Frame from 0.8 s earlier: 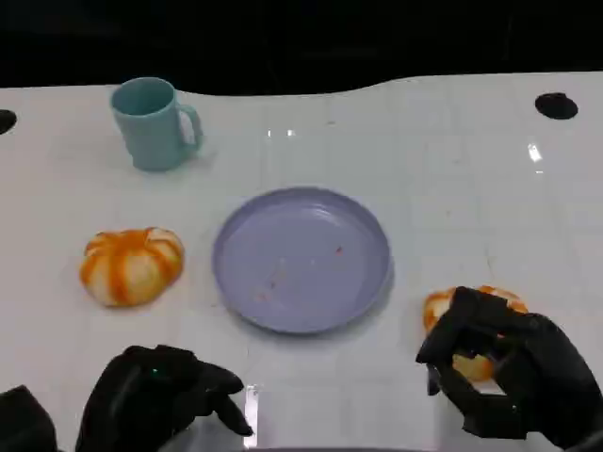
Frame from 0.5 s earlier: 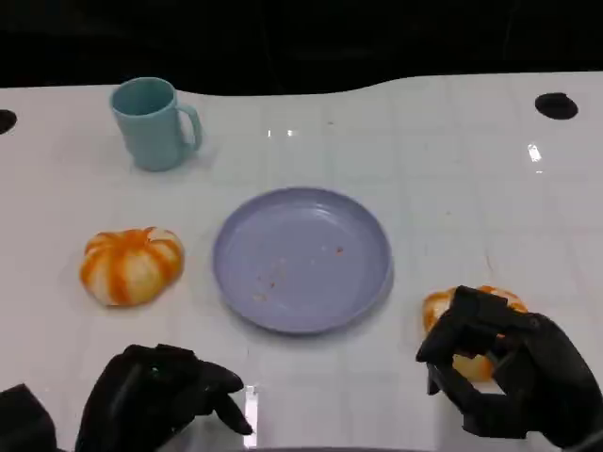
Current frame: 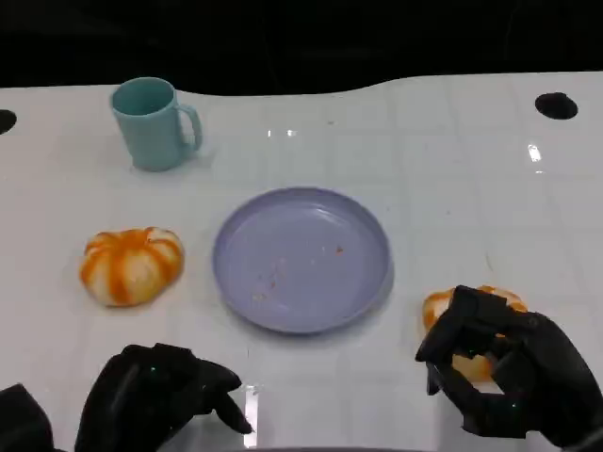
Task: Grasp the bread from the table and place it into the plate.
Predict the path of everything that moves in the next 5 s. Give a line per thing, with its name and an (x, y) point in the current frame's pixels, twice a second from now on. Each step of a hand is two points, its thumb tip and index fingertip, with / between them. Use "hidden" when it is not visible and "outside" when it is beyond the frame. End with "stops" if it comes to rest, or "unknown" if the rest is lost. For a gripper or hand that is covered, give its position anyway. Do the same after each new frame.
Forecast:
round orange-striped bread: (476, 334) (476, 334) (476, 334) (476, 334) (476, 334) (473, 333) (469, 326) (466, 319) (460, 304) (449, 262) (425, 215)
left black robot hand: (252, 432)/(241, 383) (253, 433)/(243, 384) (254, 434)/(245, 385) (257, 435)/(248, 385) (260, 434)/(250, 385) (262, 435)/(252, 386) (263, 436)/(254, 387) (264, 438)/(255, 389) stops
right black robot hand: (431, 364)/(416, 359) (440, 373)/(416, 327) (450, 382)/(415, 295) (471, 384)/(426, 277) (482, 382)/(435, 285) (479, 372)/(431, 292) (470, 360)/(429, 293) (461, 349)/(429, 294) (452, 333)/(428, 287) (442, 297)/(425, 253) (419, 257)/(408, 215)

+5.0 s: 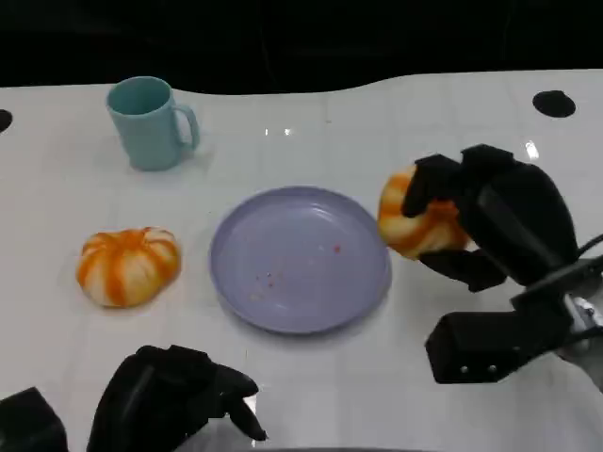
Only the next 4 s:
round orange-striped bread: (425, 215) (348, 225) (305, 247) (286, 272) (281, 277) stops
right black robot hand: (419, 257)/(408, 215) (345, 267)/(329, 223) (312, 283)/(281, 227) (304, 285)/(269, 205) (340, 318)/(301, 223) (386, 333)/(350, 282) (410, 342)/(379, 311) (429, 351)/(403, 331) (448, 360)/(427, 351)

